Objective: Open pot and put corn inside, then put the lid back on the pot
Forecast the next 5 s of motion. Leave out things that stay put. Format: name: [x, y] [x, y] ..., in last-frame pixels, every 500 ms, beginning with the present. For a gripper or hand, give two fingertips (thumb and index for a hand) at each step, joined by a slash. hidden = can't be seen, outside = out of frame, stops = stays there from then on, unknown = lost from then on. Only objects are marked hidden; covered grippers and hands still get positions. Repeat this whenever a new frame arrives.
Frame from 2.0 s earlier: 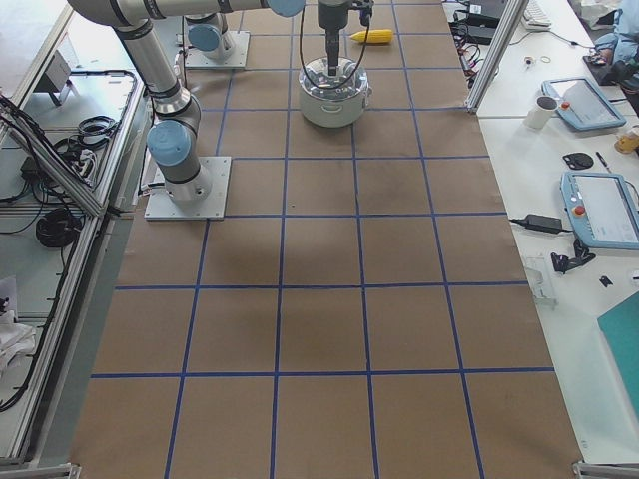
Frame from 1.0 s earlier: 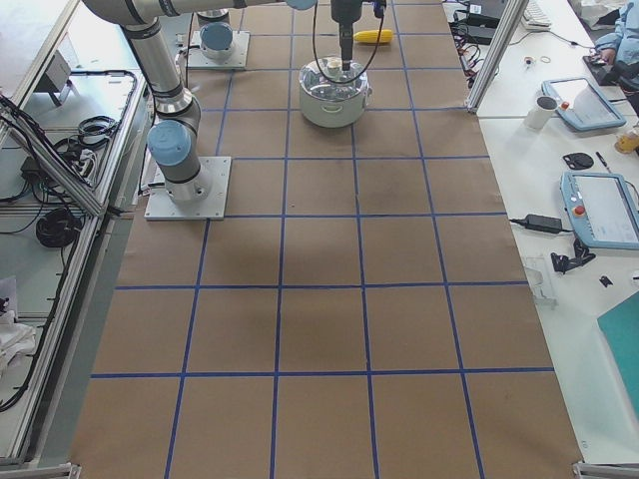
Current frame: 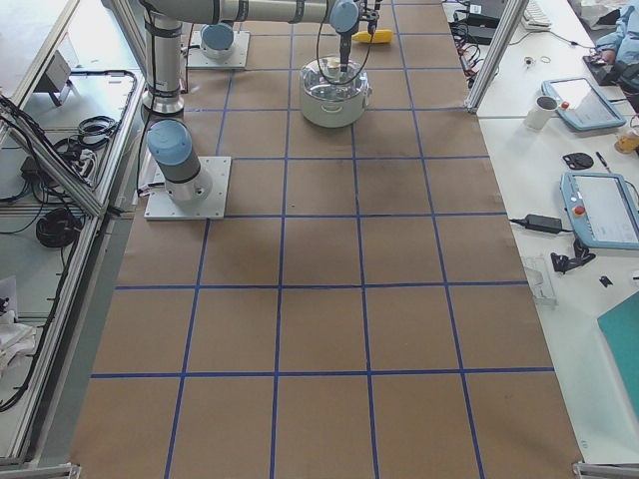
glass pot lid: [333, 78] [333, 78] [333, 78] [334, 77] [335, 71] [337, 66] [345, 67] [338, 74] [331, 82] [327, 83] [326, 83]
yellow corn cob: [372, 36] [372, 36] [372, 36] [372, 35] [371, 22] [369, 10] [369, 8] [361, 21] [353, 35] [345, 51] [339, 67]
robot's left gripper: [373, 2]/[375, 12] [373, 21]/[375, 31] [369, 33]/[373, 43] [369, 37]/[372, 43] [365, 28]/[368, 33] [364, 14]/[366, 18] [363, 14]/[365, 18] [360, 24]/[361, 28] [352, 38]/[353, 43] [344, 52]/[345, 57] [337, 69]/[337, 74]
robot's right gripper: [346, 57]/[344, 72] [344, 62]/[342, 77] [339, 65]/[337, 78] [338, 66]/[336, 77] [338, 67]/[336, 75] [341, 55]/[340, 64] [347, 53]/[345, 62] [346, 62]/[346, 72] [337, 68]/[336, 77] stops

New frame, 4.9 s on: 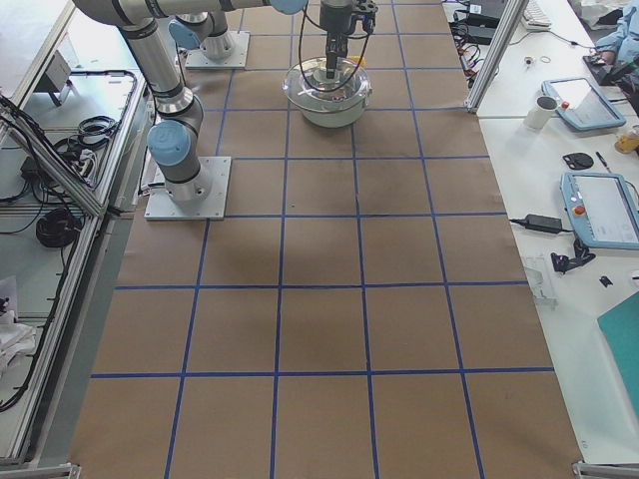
glass pot lid: [326, 83] [326, 83] [326, 83] [330, 79] [338, 71] [337, 73] [336, 75] stops
yellow corn cob: [339, 64] [337, 76] [335, 88] [333, 93] stops
robot's left gripper: [338, 67]/[338, 72] [336, 70]/[337, 76] [334, 58]/[336, 73] [343, 23]/[346, 37] outside outside outside stops
robot's right gripper: [332, 68]/[331, 78] [332, 68]/[331, 78] [331, 68]/[331, 78] [332, 67]/[331, 77] [341, 59]/[340, 67] [343, 59]/[342, 67] [342, 64]/[341, 72] [338, 66]/[337, 73] stops

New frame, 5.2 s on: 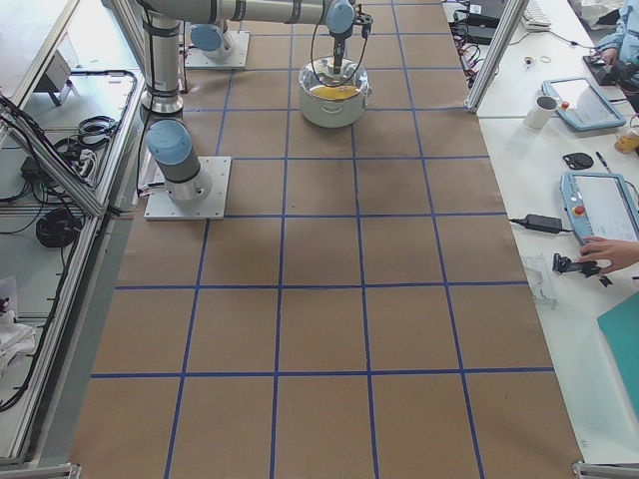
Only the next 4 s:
black angled bracket: [576, 264] [581, 268] [585, 272] [596, 274] [608, 277] [620, 279] hidden hidden hidden
small black part: [606, 281] [611, 287] [617, 292] [617, 295] [615, 297] stops
human hand: [599, 272]/[577, 260] [595, 270]/[578, 262] [592, 267]/[578, 264] [598, 273]/[586, 268] [608, 281]/[595, 273] [617, 288]/[604, 278] outside outside outside
robot's right gripper: [338, 68]/[337, 76] [339, 67]/[339, 75] [340, 67]/[339, 75] [341, 60]/[340, 75] [334, 40]/[332, 56] [330, 36]/[329, 52] [336, 52]/[335, 71] stops

